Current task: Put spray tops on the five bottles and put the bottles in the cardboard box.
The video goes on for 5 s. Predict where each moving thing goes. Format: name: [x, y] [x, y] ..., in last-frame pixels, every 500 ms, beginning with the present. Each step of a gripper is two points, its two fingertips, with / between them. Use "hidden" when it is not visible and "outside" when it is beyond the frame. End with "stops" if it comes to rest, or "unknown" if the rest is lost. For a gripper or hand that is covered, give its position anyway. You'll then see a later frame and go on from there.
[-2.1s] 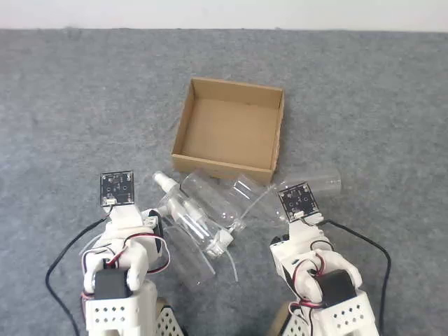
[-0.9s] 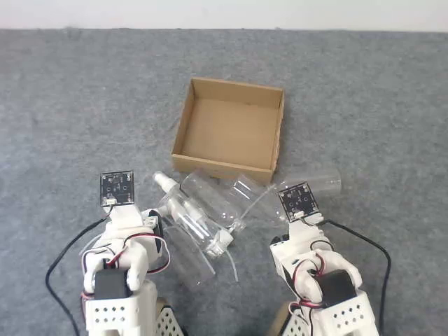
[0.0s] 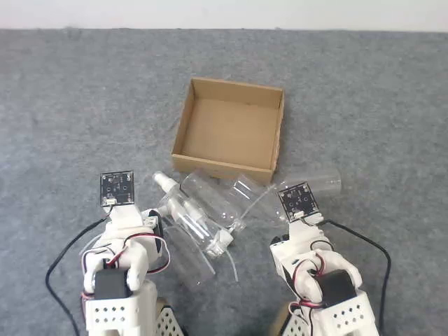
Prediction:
clear plastic bottle: [309, 184] [309, 184] [309, 184] [309, 184] [309, 184] [309, 184] [309, 184] [309, 184] [309, 184] [314, 187] [317, 189]
right gripper: [288, 232]/[297, 229] [286, 233]/[295, 230] [326, 213]/[334, 213] [333, 187]/[341, 188] [342, 165]/[351, 165] [333, 163]/[352, 160] [331, 169]/[360, 168] [323, 174]/[361, 180] [307, 172]/[349, 188] [298, 176]/[337, 196] [298, 178]/[334, 200]

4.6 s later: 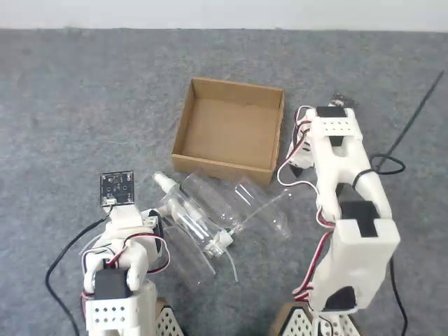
clear plastic bottle: [316, 188] [317, 190] [319, 192] [320, 193] [320, 193] [330, 190] [334, 188] [335, 189] [334, 192] [334, 196] [333, 199]
right gripper: [297, 177]/[335, 198] [298, 178]/[334, 200] [299, 178]/[333, 203] [299, 180]/[334, 203] [298, 185]/[338, 201] [316, 183]/[348, 198] [324, 180]/[351, 199] [327, 179]/[351, 201] [330, 182]/[351, 205] [334, 186]/[352, 209] [338, 187]/[355, 211]

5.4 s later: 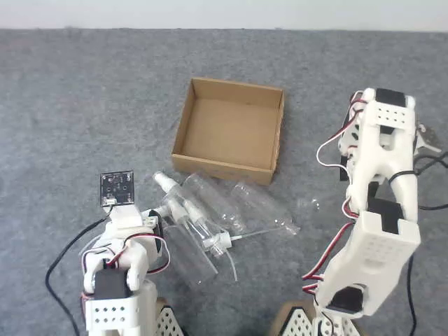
right gripper: [342, 181]/[367, 206] [336, 170]/[362, 202] [332, 178]/[367, 211] [333, 179]/[370, 201] [333, 182]/[361, 191] [333, 187]/[346, 189] [330, 191]/[339, 189] [320, 210]/[332, 196] [315, 222]/[331, 198] [316, 226]/[335, 194] [318, 225]/[337, 192]

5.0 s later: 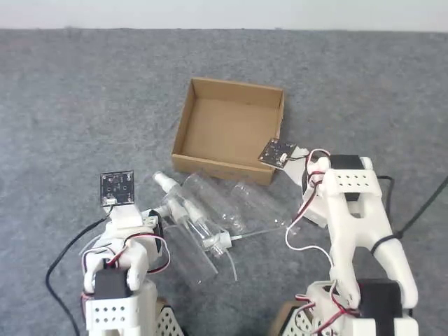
right gripper: [318, 225]/[337, 192] [322, 225]/[342, 192] [327, 224]/[347, 195] [328, 223]/[349, 196] [327, 220]/[353, 197] [326, 218]/[353, 197] [324, 218]/[348, 194] [324, 219]/[346, 194] [324, 219]/[346, 194] [321, 214]/[344, 191] [317, 210]/[343, 187]

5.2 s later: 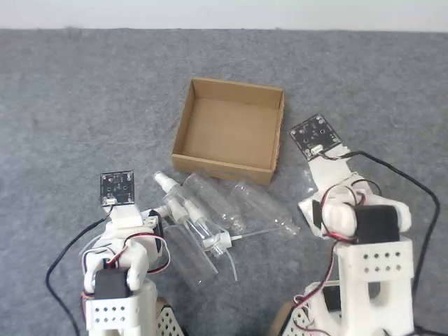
clear plastic bottle: [326, 194] [316, 186] [306, 178] [296, 171] [299, 173] [302, 175] [305, 177] [306, 177] [306, 177] [306, 177] [303, 175]
left gripper: [125, 225]/[133, 225] [125, 225]/[133, 225] [125, 225]/[133, 225] [125, 225]/[133, 225] [125, 225]/[133, 225] [125, 225]/[133, 225] [125, 225]/[133, 225] [123, 208]/[135, 212] [122, 191]/[137, 198] [117, 185]/[138, 196] [106, 193]/[138, 211]
right gripper: [316, 208]/[342, 186] [301, 193]/[331, 175] [286, 179]/[319, 163] [271, 164]/[308, 151] [275, 165]/[312, 155] [279, 166]/[317, 160] [283, 167]/[321, 164] [284, 166]/[322, 164] [285, 166]/[322, 164] [284, 165]/[321, 163] [282, 164]/[318, 162]

